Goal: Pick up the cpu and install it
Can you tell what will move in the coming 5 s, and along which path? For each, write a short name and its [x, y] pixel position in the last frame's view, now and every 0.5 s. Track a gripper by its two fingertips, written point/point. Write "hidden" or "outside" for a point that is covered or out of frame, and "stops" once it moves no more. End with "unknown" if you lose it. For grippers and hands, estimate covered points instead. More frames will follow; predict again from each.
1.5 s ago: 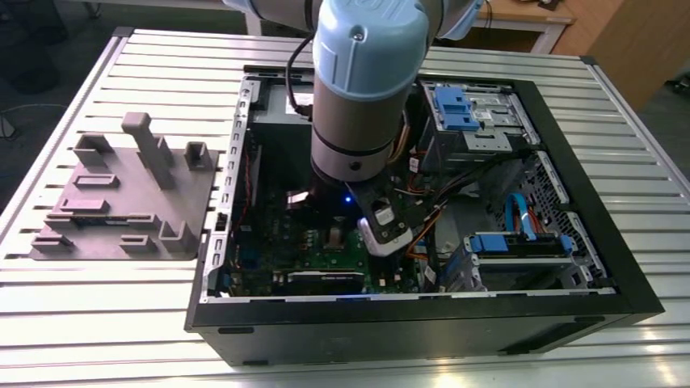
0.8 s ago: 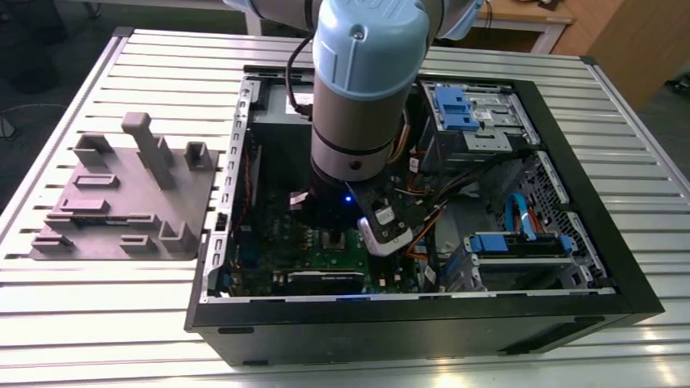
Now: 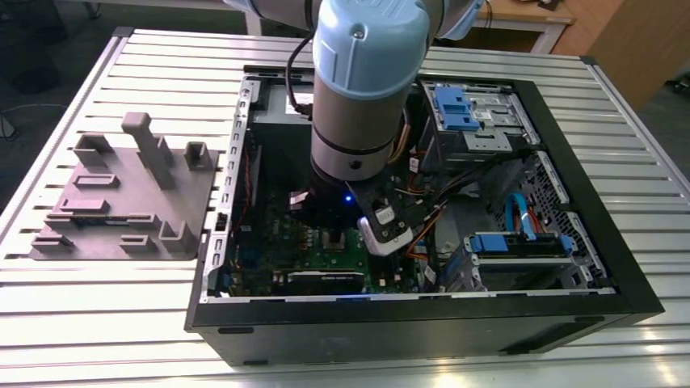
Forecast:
gripper: [338, 238]/[338, 238] [338, 238]/[338, 238] [338, 237]/[338, 237] [339, 234]/[339, 234] [339, 231]/[339, 231] [339, 228]/[339, 228] [340, 225]/[340, 225] [340, 222]/[340, 222] [341, 219]/[340, 219] stops

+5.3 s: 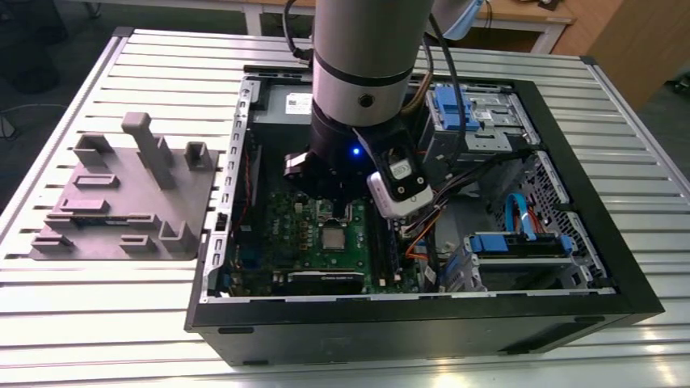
gripper: [341, 213]/[341, 213] [341, 213]/[341, 213] [341, 213]/[341, 213] [341, 214]/[341, 214] [341, 215]/[340, 215] [340, 215]/[340, 215] [340, 215]/[340, 215] [342, 215]/[342, 215] [358, 215]/[357, 216] [359, 206]/[359, 206] [358, 204]/[358, 204]

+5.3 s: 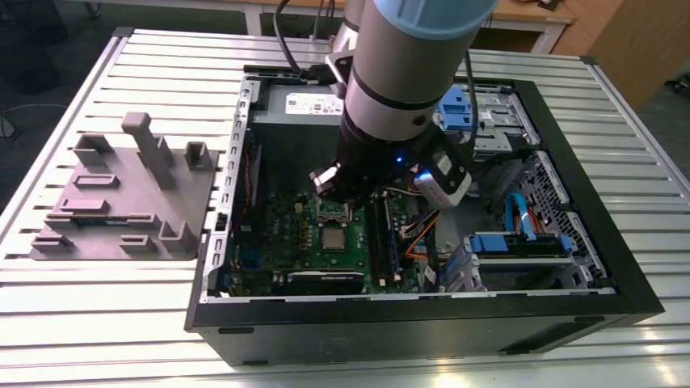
gripper: [357, 206]/[357, 206] [357, 206]/[356, 206] [357, 206]/[356, 206] [357, 206]/[356, 206] [357, 206]/[356, 206] [358, 206]/[358, 206] [361, 206]/[361, 206] [360, 206]/[360, 206] [362, 200]/[362, 200] [368, 197]/[368, 197] [370, 197]/[370, 197]

